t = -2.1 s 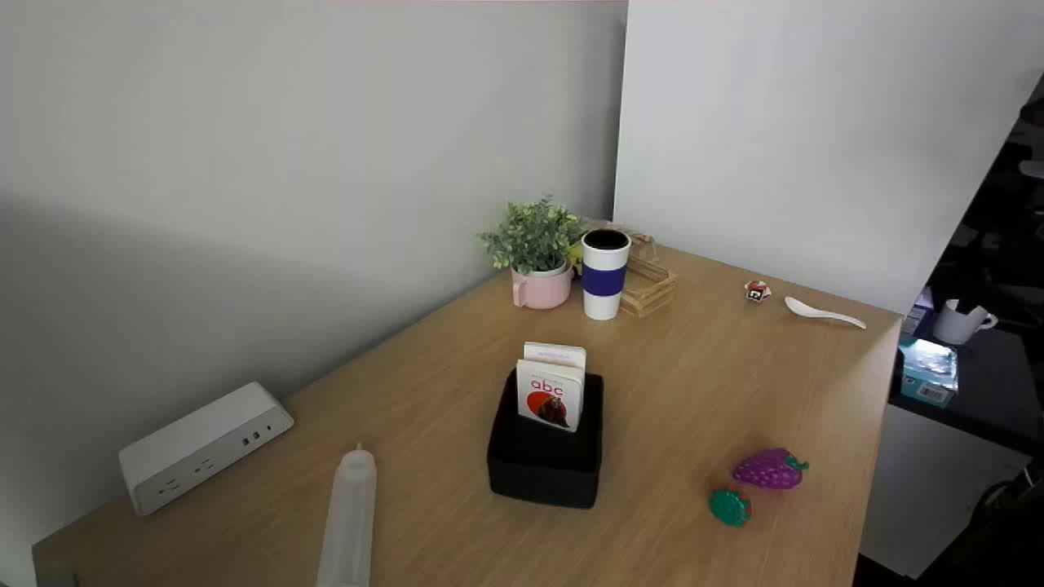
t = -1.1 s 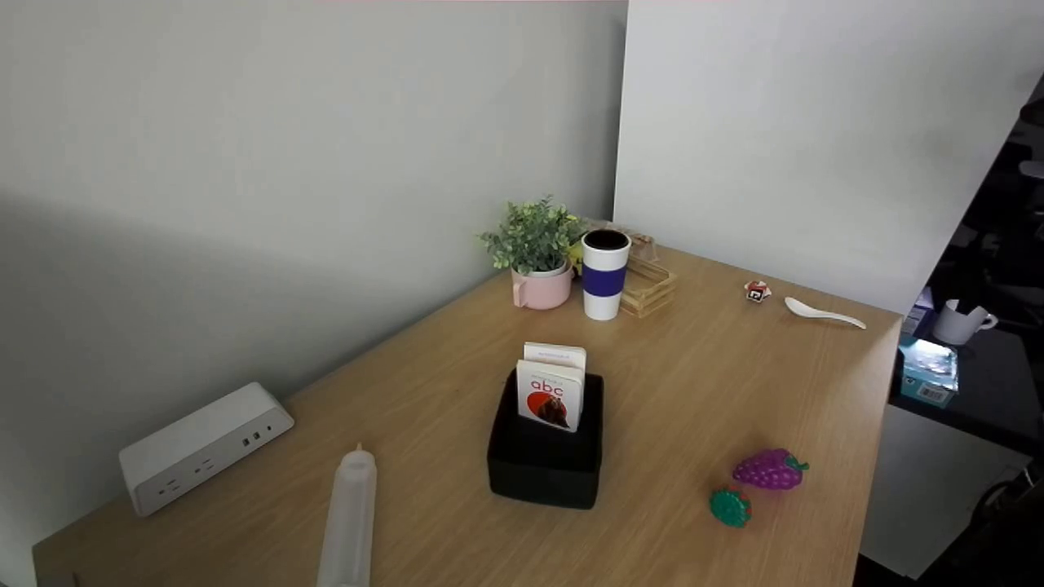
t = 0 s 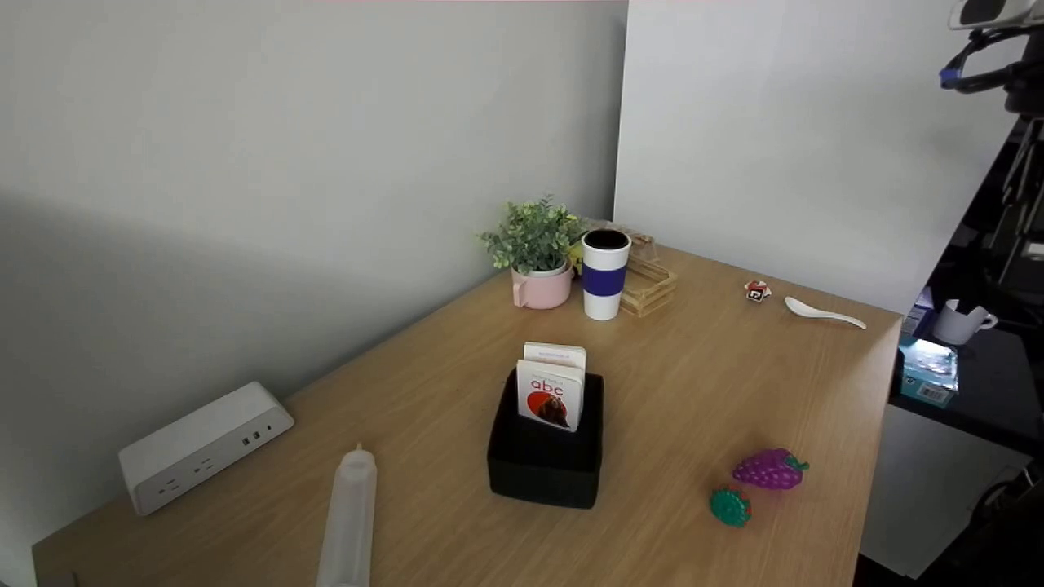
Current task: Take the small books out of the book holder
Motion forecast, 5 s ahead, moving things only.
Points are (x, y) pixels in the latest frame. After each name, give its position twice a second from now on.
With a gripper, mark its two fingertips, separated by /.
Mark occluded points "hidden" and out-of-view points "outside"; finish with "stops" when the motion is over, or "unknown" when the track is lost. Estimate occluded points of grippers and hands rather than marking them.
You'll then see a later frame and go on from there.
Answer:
gripper: (1002, 248)/(1017, 283) (961, 250)/(960, 283) (838, 272)/(821, 305) (778, 319)/(757, 358) (770, 317)/(750, 356) (671, 325)/(650, 359) (603, 371)/(581, 407) (598, 363)/(576, 400) (595, 362)/(573, 396) (579, 362)/(555, 389) (577, 362)/(552, 389)

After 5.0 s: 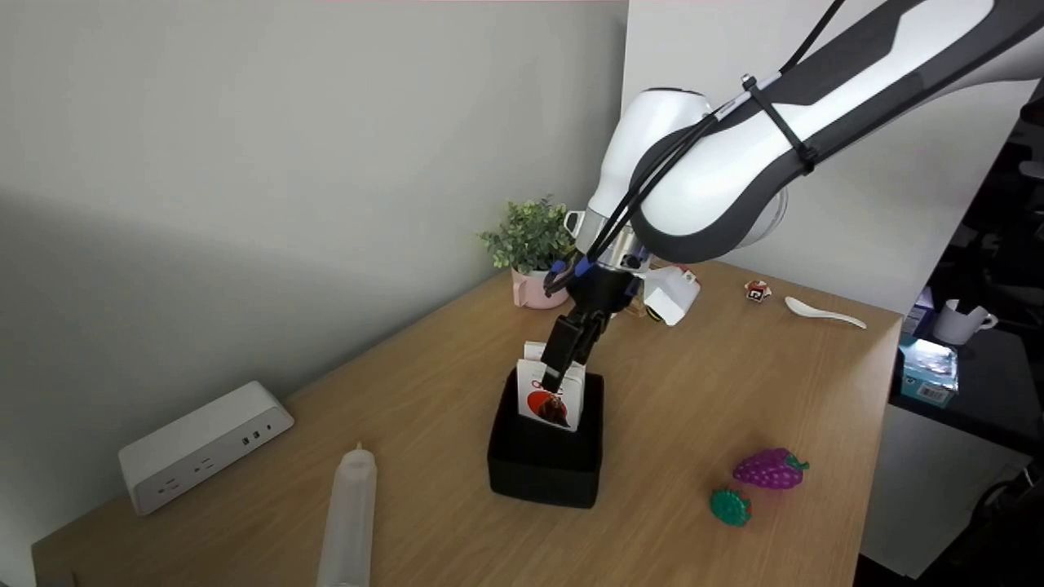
white abc board book: (550, 396) (550, 396) (549, 395) (545, 391) (539, 381) (539, 336) (574, 293) (623, 302) (636, 334) (650, 354) (656, 355)
gripper: (577, 362)/(552, 389) (582, 370)/(557, 397) (581, 386)/(559, 410) (573, 400)/(563, 410) (558, 386)/(554, 391) (558, 346)/(554, 351) (597, 294)/(591, 298) (645, 299)/(637, 301) (649, 353)/(642, 355) (672, 362)/(663, 363) (678, 359)/(670, 361)

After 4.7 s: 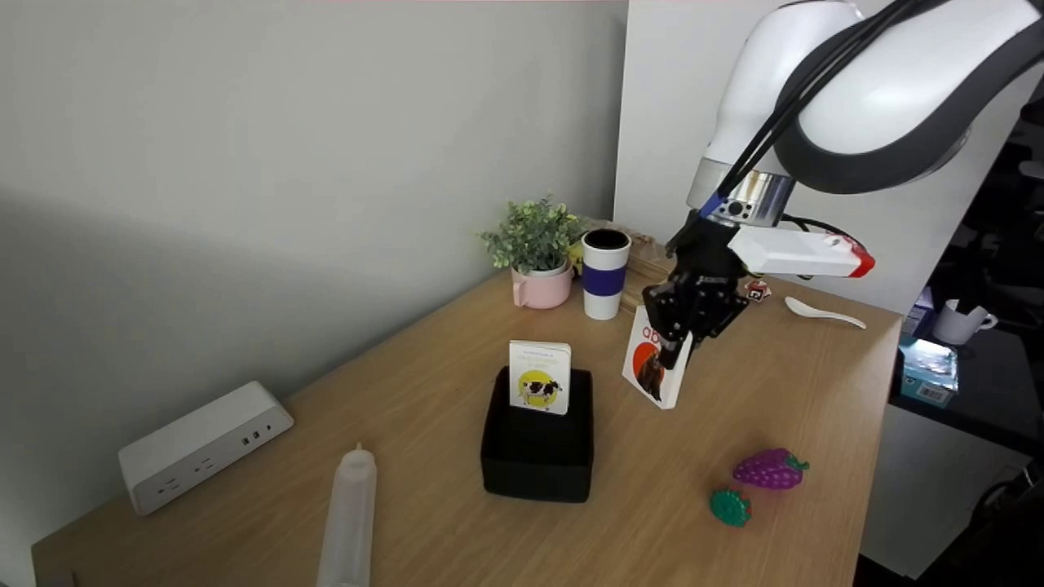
white abc board book: (657, 357) (656, 354) (627, 360) (613, 357) (609, 352) (616, 350) (622, 349) stops
gripper: (676, 363)/(667, 364) (672, 360)/(664, 361) (635, 369)/(627, 370) (623, 371)/(616, 372) (617, 365)/(610, 366) (629, 359)/(621, 360) (642, 352)/(613, 360) (647, 333)/(596, 345) (637, 306)/(583, 318) (612, 332)/(564, 345) (656, 367)/(631, 388)

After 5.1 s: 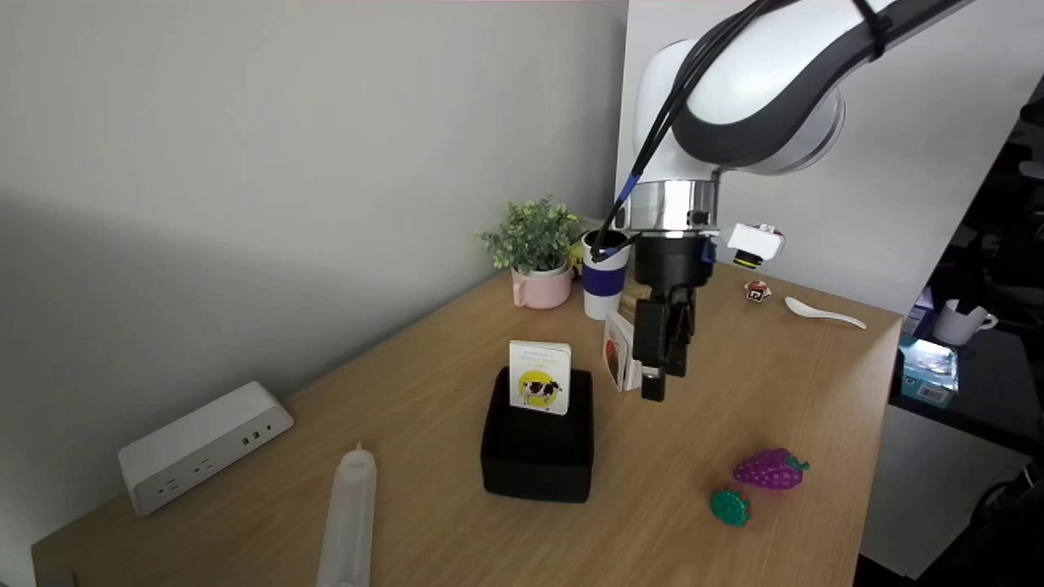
gripper: (673, 375)/(654, 398) (673, 367)/(657, 393) (664, 341)/(667, 372) (640, 339)/(655, 368) (621, 329)/(632, 360) (594, 329)/(606, 358) (561, 338)/(574, 367) (543, 337)/(554, 365) (539, 351)/(550, 379) (537, 363)/(542, 379) (535, 366)/(536, 371)

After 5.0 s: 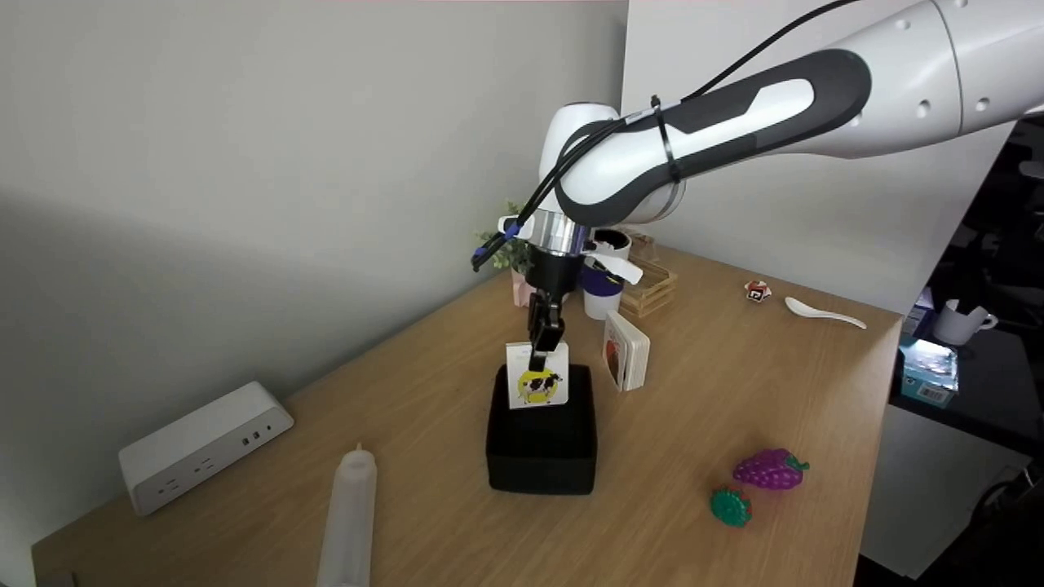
white board book with cow picture: (537, 375) (531, 364) (553, 350) (560, 322) (569, 302) (587, 306) (592, 310) (565, 287) (597, 233) (652, 229) (677, 282)
gripper: (535, 366)/(536, 371) (527, 357)/(527, 361) (551, 340)/(549, 344) (561, 316)/(558, 320) (569, 284)/(563, 286) (589, 297)/(582, 299) (592, 300)/(585, 302) (564, 278)/(558, 281) (601, 222)/(594, 224) (654, 216)/(646, 218) (678, 273)/(671, 276)

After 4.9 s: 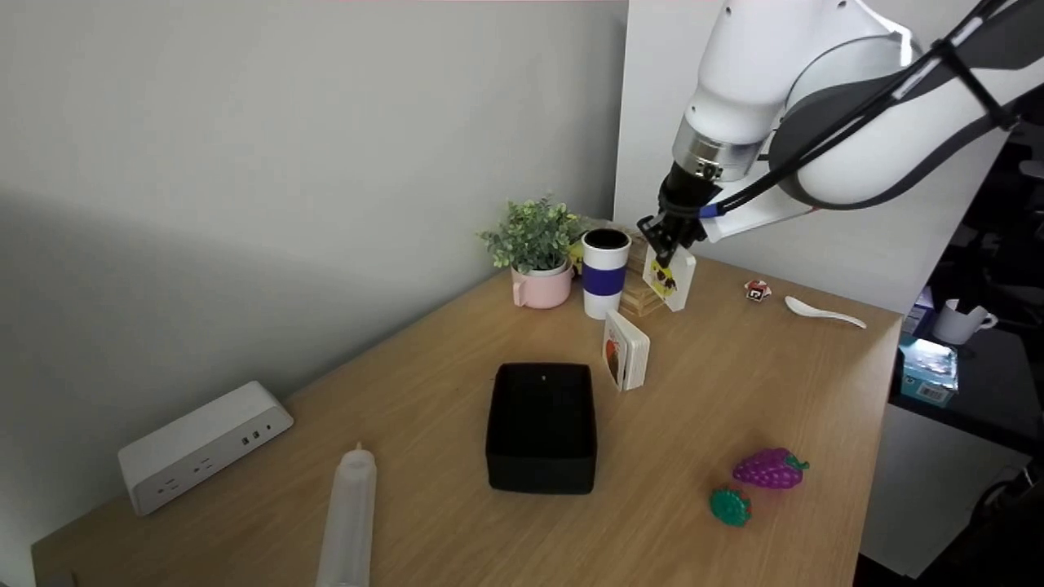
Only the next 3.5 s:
white abc board book: (625, 351) (625, 351) (613, 352) (602, 356) (597, 362) stops
white board book with cow picture: (669, 274) (699, 303) (664, 316) (632, 327) (622, 329) (622, 325) (632, 319) (639, 316)
gripper: (670, 260)/(662, 263) (701, 289)/(693, 292) (666, 297)/(660, 299) (632, 320)/(627, 323) (620, 319)/(616, 322) (618, 319)/(614, 322) (635, 309)/(630, 312) (639, 307)/(622, 316)

